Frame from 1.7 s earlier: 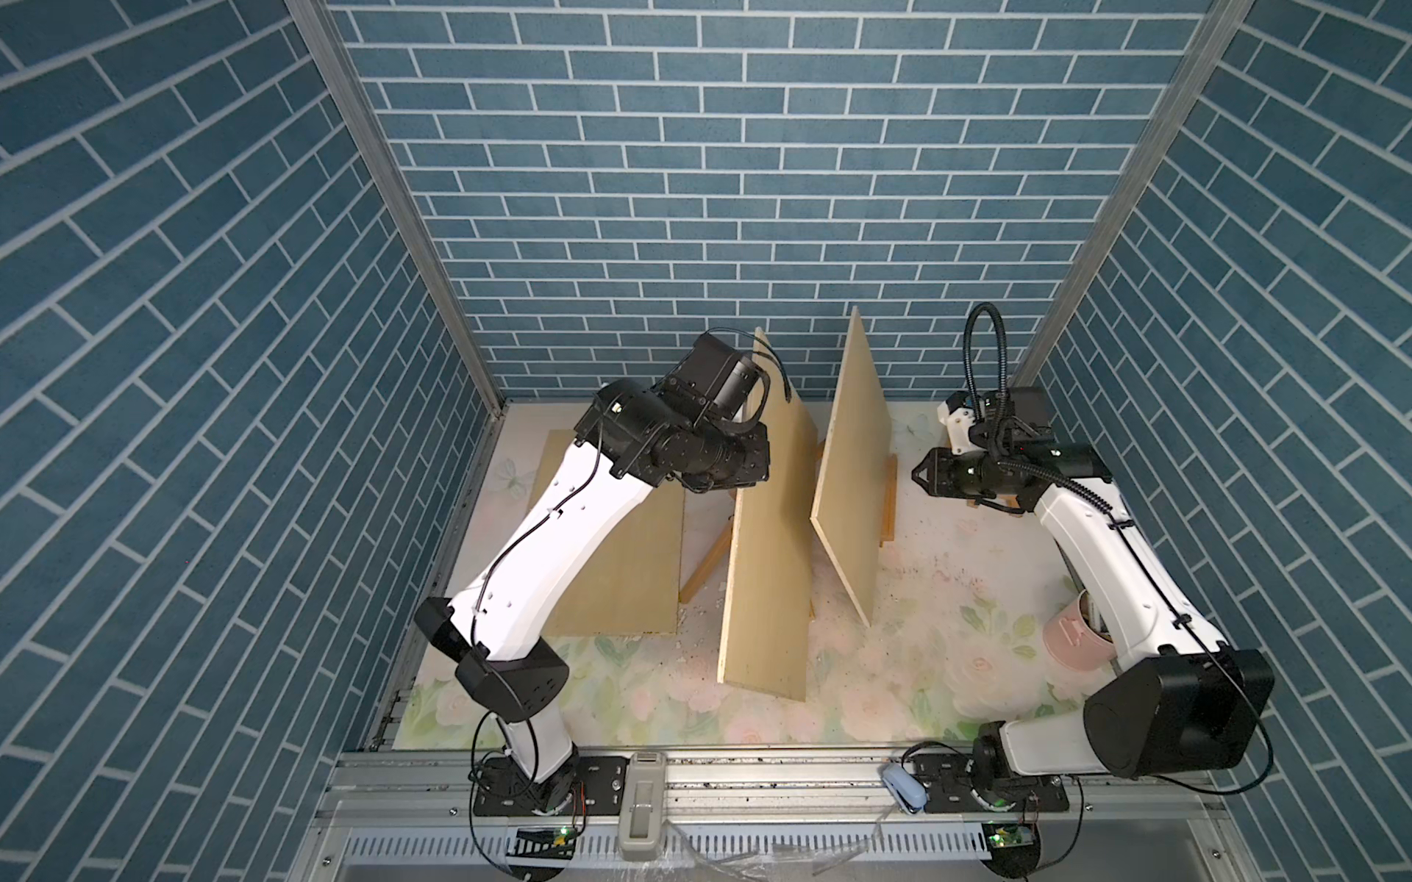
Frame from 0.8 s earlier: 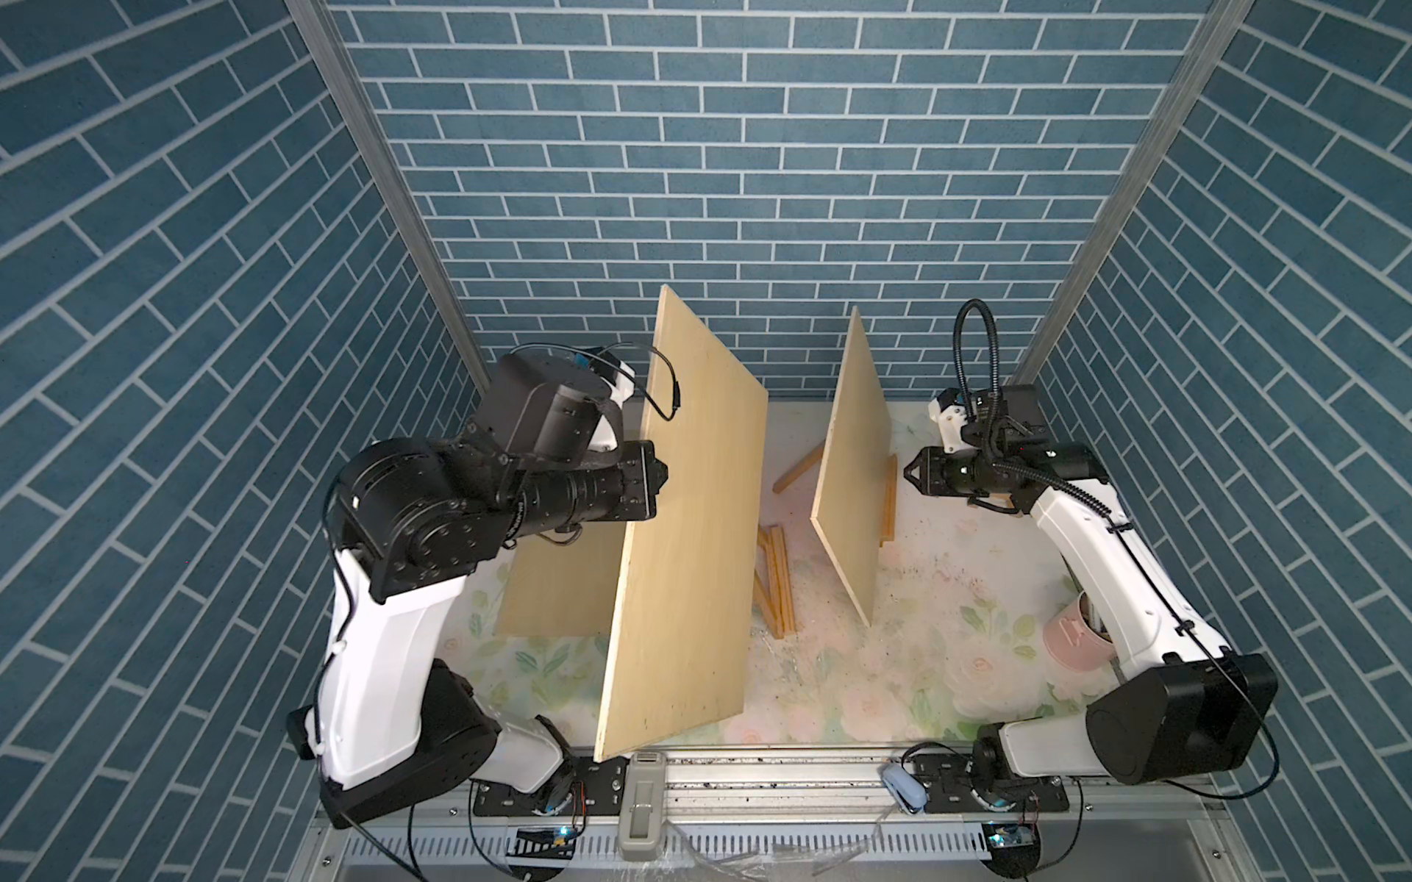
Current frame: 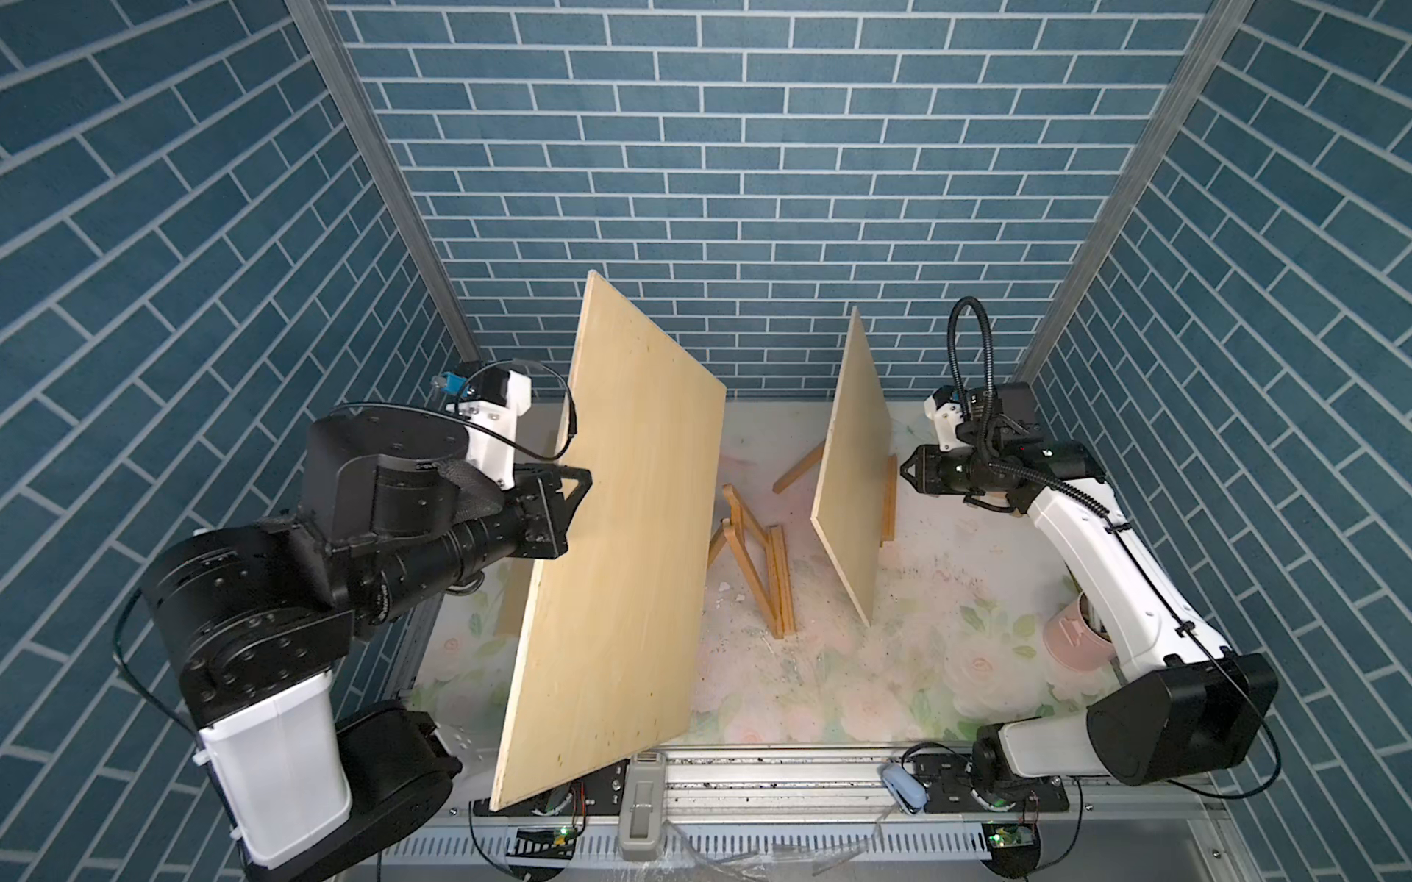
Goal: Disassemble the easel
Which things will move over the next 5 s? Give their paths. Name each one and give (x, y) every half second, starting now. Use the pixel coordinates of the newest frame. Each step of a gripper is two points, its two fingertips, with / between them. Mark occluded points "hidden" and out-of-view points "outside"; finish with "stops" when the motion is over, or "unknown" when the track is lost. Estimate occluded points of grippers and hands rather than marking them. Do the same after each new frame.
light plywood board: (624, 536) (630, 513) (618, 517) (604, 509) (595, 510) (596, 514) (596, 520) (591, 527) (587, 525) (595, 534) (598, 538)
left gripper: (591, 476)/(582, 485) (619, 447)/(610, 455) (604, 442)/(595, 451) (566, 435)/(559, 444) (552, 444)/(546, 451) (552, 450)/(545, 456) (543, 467)/(536, 474) (538, 485)/(532, 492) (534, 483)/(530, 490) (532, 495)/(520, 508) (527, 484)/(511, 498)

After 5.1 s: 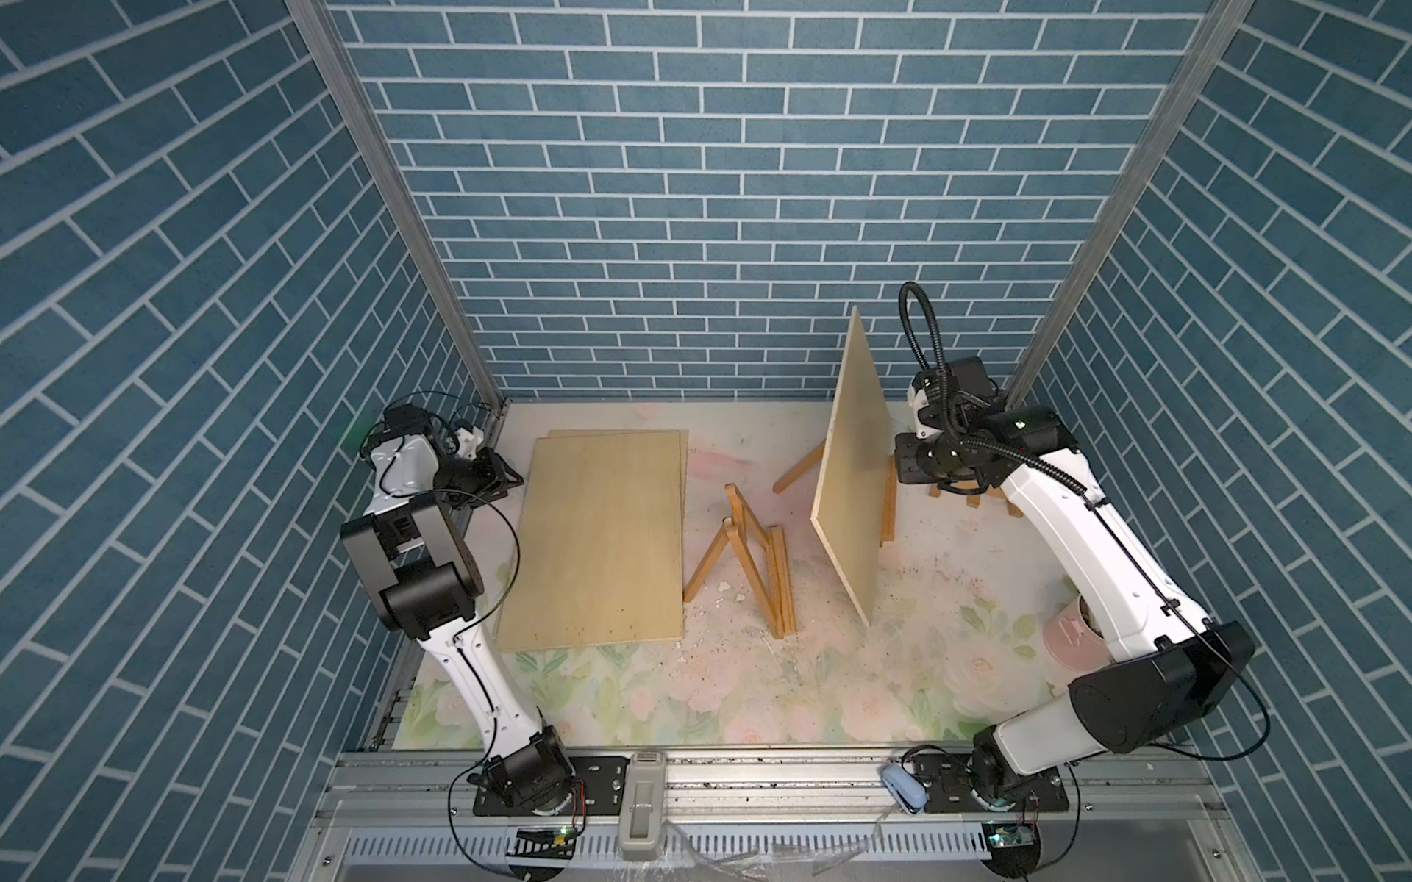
left gripper: (525, 478)/(510, 492) (499, 483)/(488, 494) (514, 481)/(507, 501) (518, 471)/(514, 486) (531, 465)/(527, 478) (527, 463)/(523, 478) (518, 417)/(512, 428) (666, 483)/(660, 498) (744, 516)/(739, 536) (746, 516)/(741, 536) (749, 527)/(745, 541)
right gripper: (896, 456)/(900, 467) (898, 456)/(902, 467) (900, 456)/(905, 467) (891, 456)/(895, 467) (889, 452)/(893, 463) (887, 450)/(891, 461) (898, 441)/(902, 452) (887, 428)/(891, 439) (878, 434)/(883, 443) (878, 443)/(883, 452) (878, 446)/(883, 455)

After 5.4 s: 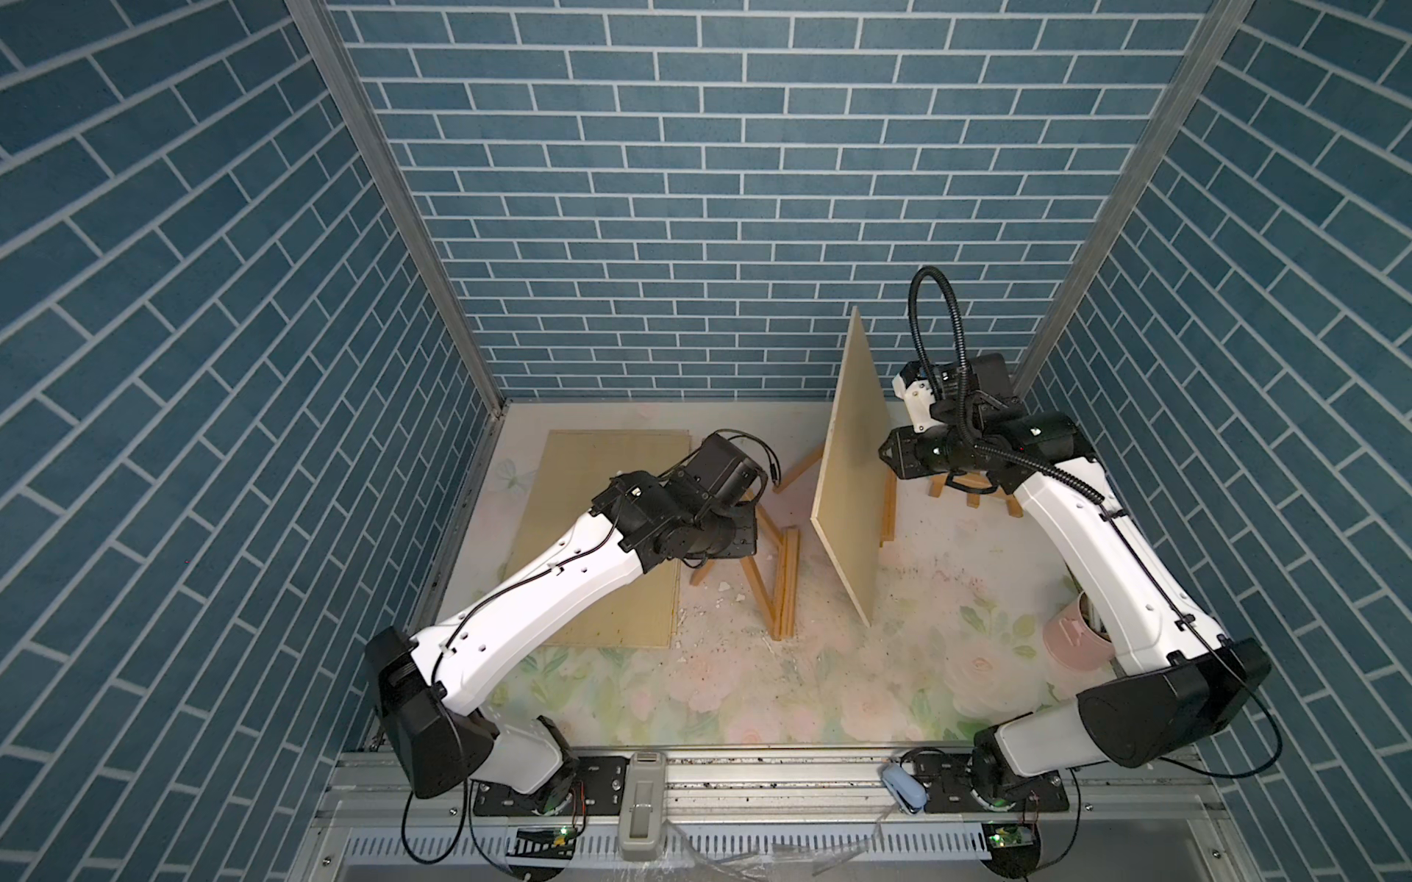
small wooden easel: (757, 558) (739, 564) (752, 553) (761, 568) (765, 578) (759, 583) (744, 546) (725, 506) (723, 500) (720, 502) (723, 490)
left gripper: (746, 534)/(744, 542) (730, 529)/(728, 538) (710, 514)/(708, 525) (717, 522)/(713, 533) (721, 528)/(716, 539) (716, 526)/(712, 537) (681, 505)/(677, 516) (689, 509)/(684, 522) (686, 510)/(681, 521) (700, 511)/(695, 522) (700, 496)/(698, 505)
right gripper: (878, 450)/(883, 459) (885, 450)/(889, 459) (876, 432)/(878, 441) (808, 477)/(805, 499) (771, 505)/(765, 524) (751, 518)/(748, 529) (739, 489)/(740, 497) (728, 449)/(730, 458) (726, 445)/(728, 453) (722, 442)/(725, 451) (725, 429)/(727, 439)

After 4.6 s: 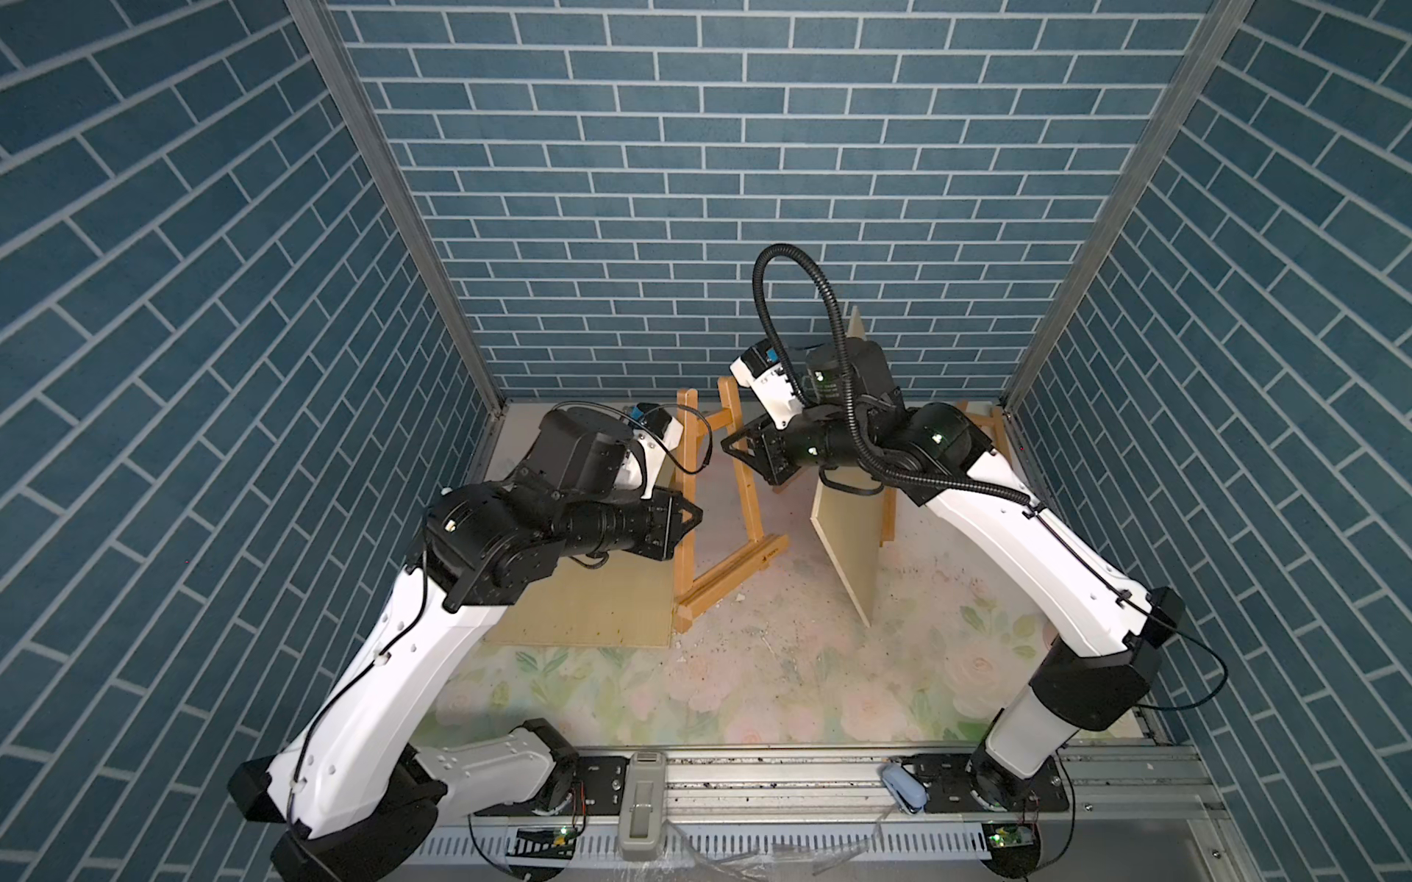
small wooden easel: (719, 503) (724, 487) (725, 485) (727, 482) (736, 484) (742, 491) stops
left gripper: (704, 512)/(699, 523) (699, 492)/(697, 501) (703, 481)/(701, 490) (706, 470)/(704, 478) (713, 466)/(711, 474) (717, 472)/(714, 479) (713, 478)/(708, 485) (728, 476)/(724, 483) (735, 467)/(715, 483) (703, 431)/(688, 451) (672, 394)/(662, 419)
right gripper: (721, 441)/(724, 450) (726, 426)/(728, 437) (773, 408)/(776, 420) (821, 390)/(825, 404) (848, 385)/(852, 399) (850, 391)/(854, 405) (860, 388)/(865, 404) (860, 381)/(867, 401) (869, 384)/(874, 404) (866, 388)/(870, 405) (862, 393)/(866, 407)

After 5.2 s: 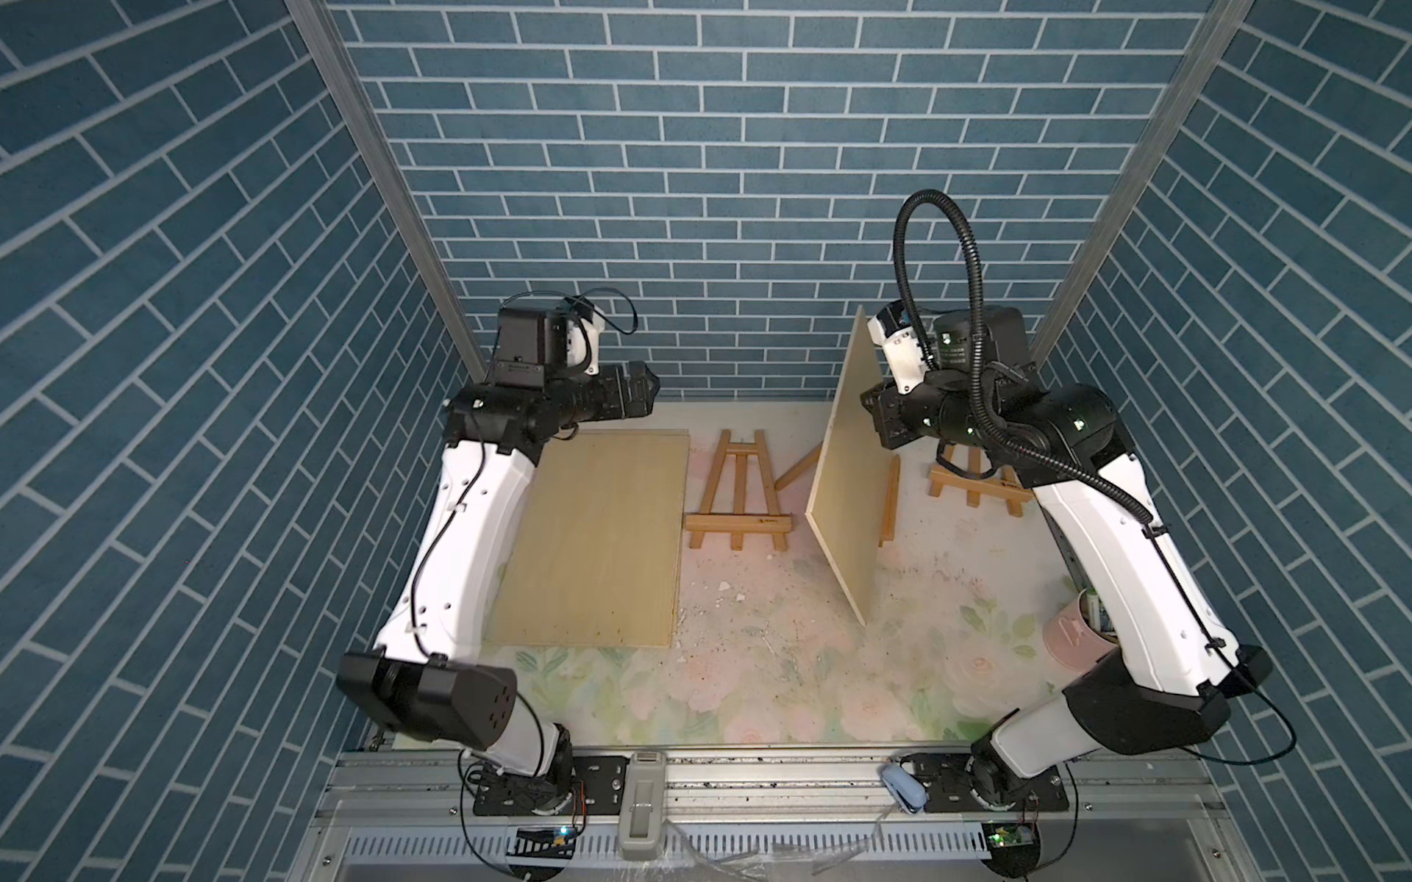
left gripper: (660, 379)/(651, 406) (554, 450)/(560, 498) (554, 453)/(551, 508) (591, 441)/(574, 498) (604, 439)/(582, 494) (612, 434)/(590, 489) (613, 432)/(593, 487) (609, 442)/(593, 493) (594, 453)/(585, 500) (572, 456)/(570, 496) (551, 458)/(555, 488)
right gripper: (860, 395)/(865, 408) (715, 518)/(724, 527) (648, 619)/(661, 626) (600, 668)/(615, 677) (585, 675)/(600, 684) (593, 666)/(608, 675) (602, 655)/(618, 664) (601, 662)/(616, 671) (595, 667)/(610, 676) (613, 653)/(628, 661) (666, 618)/(680, 628)

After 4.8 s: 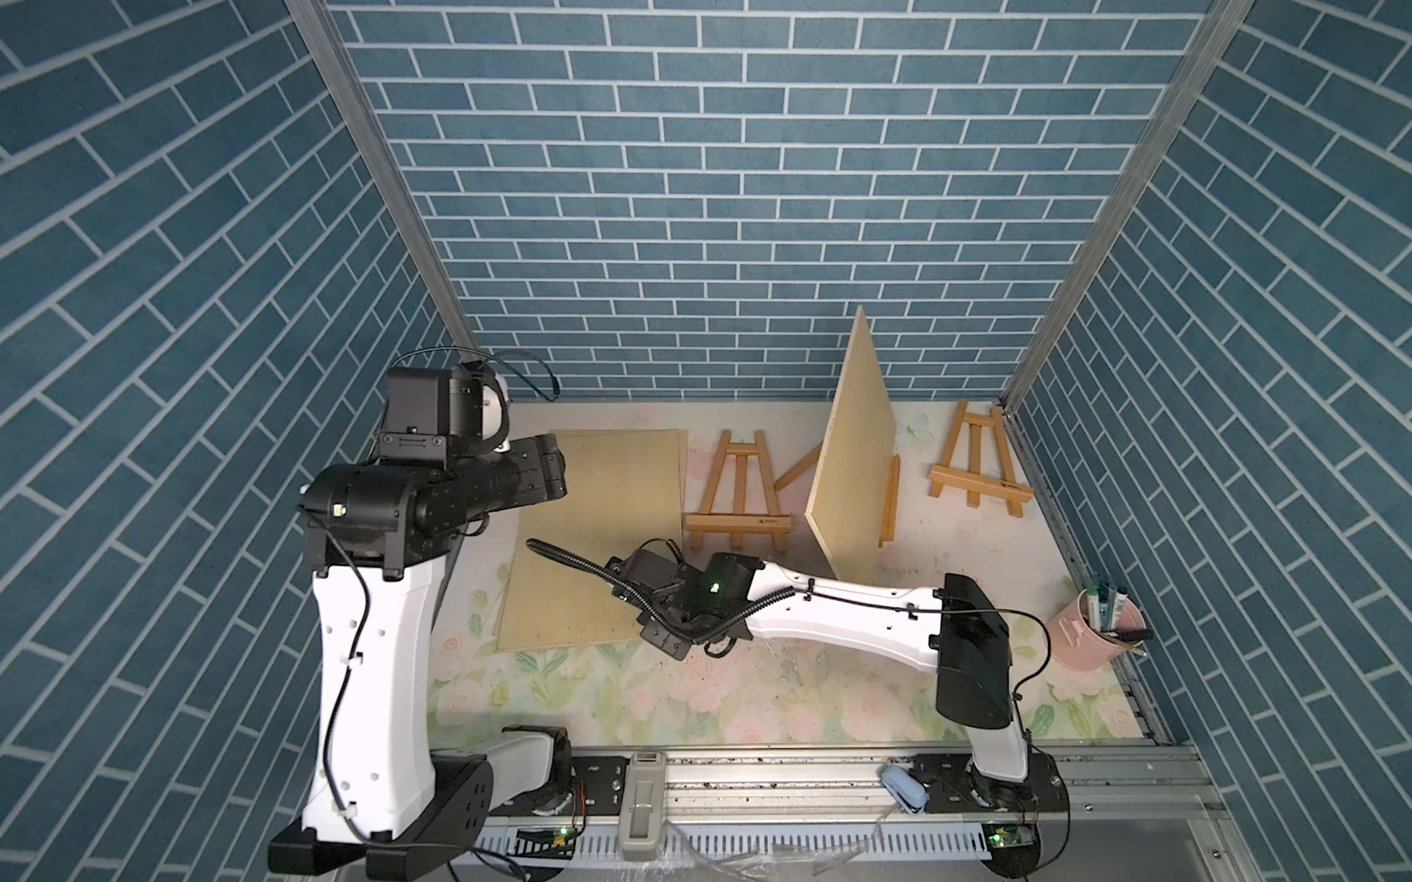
left gripper: (560, 452)/(563, 485) (536, 467)/(543, 492) (512, 478)/(521, 501) (497, 494)/(504, 516) (503, 507)/(510, 529) (513, 504)/(520, 526) (516, 501)/(522, 523) (501, 516)/(508, 538) (503, 542)/(507, 564) (499, 528)/(503, 549) (481, 470)/(488, 490)
right gripper: (644, 633)/(657, 642) (699, 595)/(713, 606) (671, 591)/(684, 602) (663, 589)/(677, 600) (657, 580)/(671, 591) (656, 576)/(669, 587) (657, 576)/(671, 587) (659, 576)/(673, 587) (657, 576)/(671, 587) (665, 573)/(679, 584) (680, 562)/(693, 573)

